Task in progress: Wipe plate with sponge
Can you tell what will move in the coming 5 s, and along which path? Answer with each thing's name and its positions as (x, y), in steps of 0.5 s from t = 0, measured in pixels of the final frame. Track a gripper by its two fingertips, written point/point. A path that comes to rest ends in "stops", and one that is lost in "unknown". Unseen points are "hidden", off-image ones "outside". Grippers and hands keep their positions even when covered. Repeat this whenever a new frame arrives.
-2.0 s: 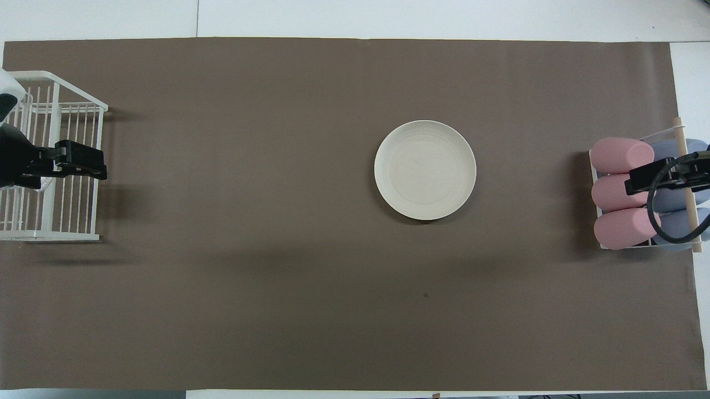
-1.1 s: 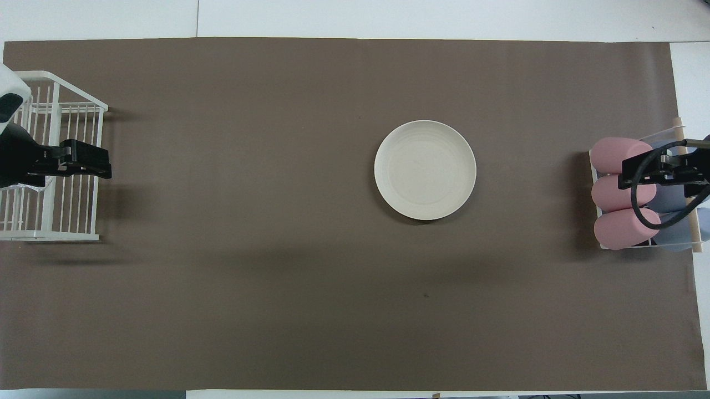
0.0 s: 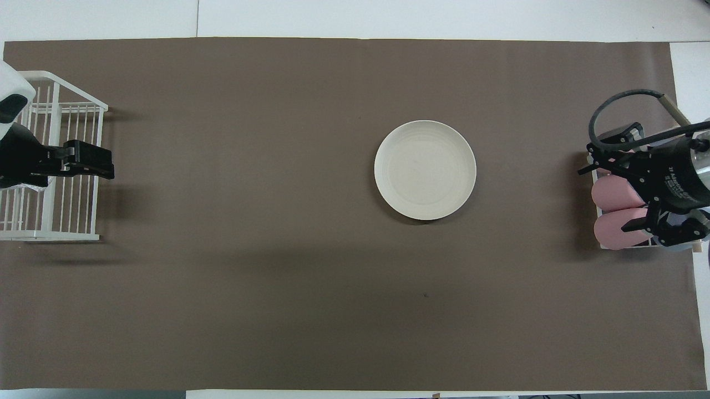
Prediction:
silver mesh sponge: (32, 176) (32, 176) (32, 176) hidden hidden hidden hidden (30, 158) (129, 161) (226, 166) (280, 196)
robot's left gripper: (103, 169)/(40, 177) (91, 168)/(26, 177) (67, 170)/outside (64, 163)/outside (71, 162)/(11, 157) (48, 162)/(27, 161) (37, 161)/(35, 161) (29, 138)/(27, 138) (117, 142)/(115, 142) (197, 137)/(197, 139) (269, 188)/(269, 189)
robot's right gripper: (620, 225)/(582, 171) (593, 251)/(556, 194) (578, 259)/(550, 197) (563, 266)/(542, 202) (551, 270)/(532, 205) (545, 273)/(526, 208) (545, 273)/(525, 209) (545, 273)/(525, 208) (546, 273)/(527, 208) (545, 273)/(526, 208) (532, 274)/(517, 208)

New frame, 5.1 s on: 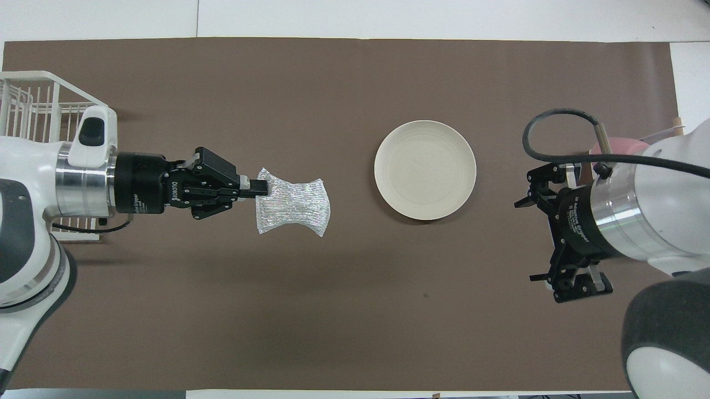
silver mesh sponge: (293, 205) (355, 222) (362, 222) (360, 223) (353, 223) (356, 219) (381, 192) (394, 178) (412, 179) (435, 171) (403, 176)
robot's left gripper: (288, 194)/(288, 195) (327, 208)/(326, 209) (330, 206)/(330, 206) (332, 206)/(332, 207) (333, 207)/(333, 208) (338, 211)/(337, 217) (332, 216)/(322, 236) (292, 227)/(270, 237) (253, 228)/(220, 232) (224, 223)/(190, 227) (223, 222)/(189, 226)
robot's right gripper: (517, 274)/(503, 208) (431, 279)/(428, 213) (390, 261)/(389, 202) (376, 244)/(377, 191) (367, 226)/(368, 211) (373, 217)/(373, 210) (398, 191)/(398, 185) (424, 175)/(423, 170) (418, 179)/(417, 175) (452, 169)/(451, 165) (409, 173)/(408, 169)

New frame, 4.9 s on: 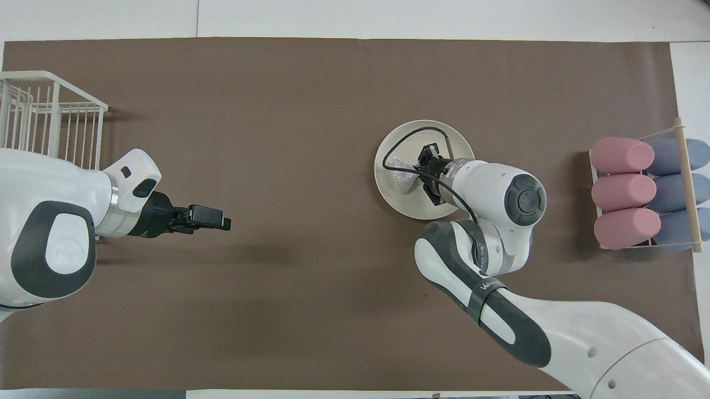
silver mesh sponge: (405, 175) (394, 178) (424, 167) (395, 180) (390, 185) (432, 194) (464, 206) (430, 233) (382, 238) stops
robot's left gripper: (223, 223)/(189, 227) (220, 217)/(185, 222) (213, 212)/(179, 218) (211, 210)/(177, 216) (211, 209)/(177, 215) (210, 206)/(176, 213) (238, 176)/(217, 198) (267, 169)/(257, 198) (324, 199)/(311, 226) (369, 218)/(350, 234) (374, 227)/(367, 233)
robot's right gripper: (418, 171)/(417, 167) (407, 173)/(406, 170) (441, 161)/(440, 157) (411, 173)/(410, 169) (402, 183)/(401, 179) (442, 187)/(440, 182) (486, 208)/(484, 202) (436, 237)/(435, 230) (401, 238)/(400, 231) stops

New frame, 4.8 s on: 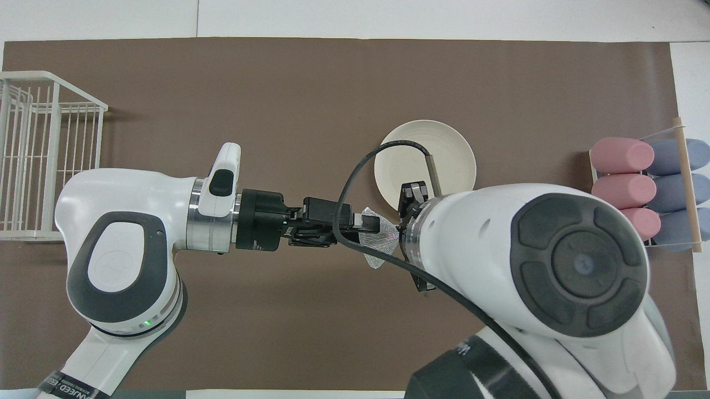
silver mesh sponge: (378, 237) (380, 237) (382, 233) (369, 228) (285, 216) (161, 201) hidden hidden hidden hidden hidden
robot's left gripper: (373, 222)/(358, 234) (372, 230)/(371, 230) (367, 227)/(366, 228) (310, 210)/(309, 211) (238, 208)/(237, 209) (140, 187)/(138, 187) (9, 176)/(6, 176) outside outside (23, 154)/(21, 154) (31, 153)/(24, 153)
robot's right gripper: (404, 236)/(403, 229) (404, 235)/(403, 229) (414, 248)/(407, 209) (457, 249)/(429, 192) (536, 221)/(486, 183) (596, 201)/(536, 183) (638, 181)/(577, 177) (668, 163)/(604, 168) (680, 178)/(615, 181) (685, 181)/(620, 183) (707, 185)/(643, 183)

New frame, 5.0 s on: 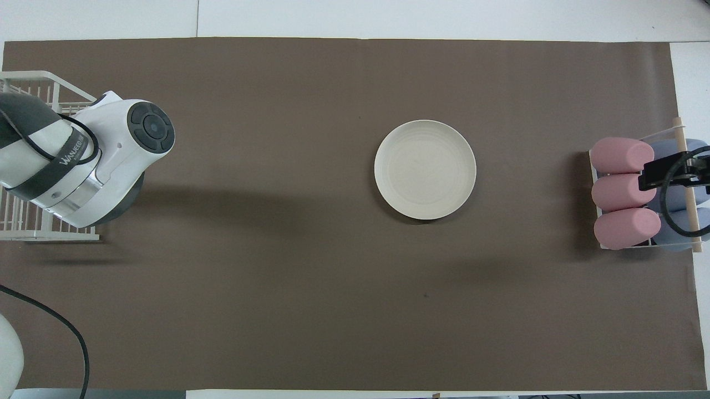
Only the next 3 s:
robot's left gripper: (30, 153)/(24, 153) (59, 151)/(8, 152) (74, 145)/(14, 150) (64, 136)/outside (77, 164)/(12, 181) (106, 173)/(45, 186) (97, 169)/(33, 182)

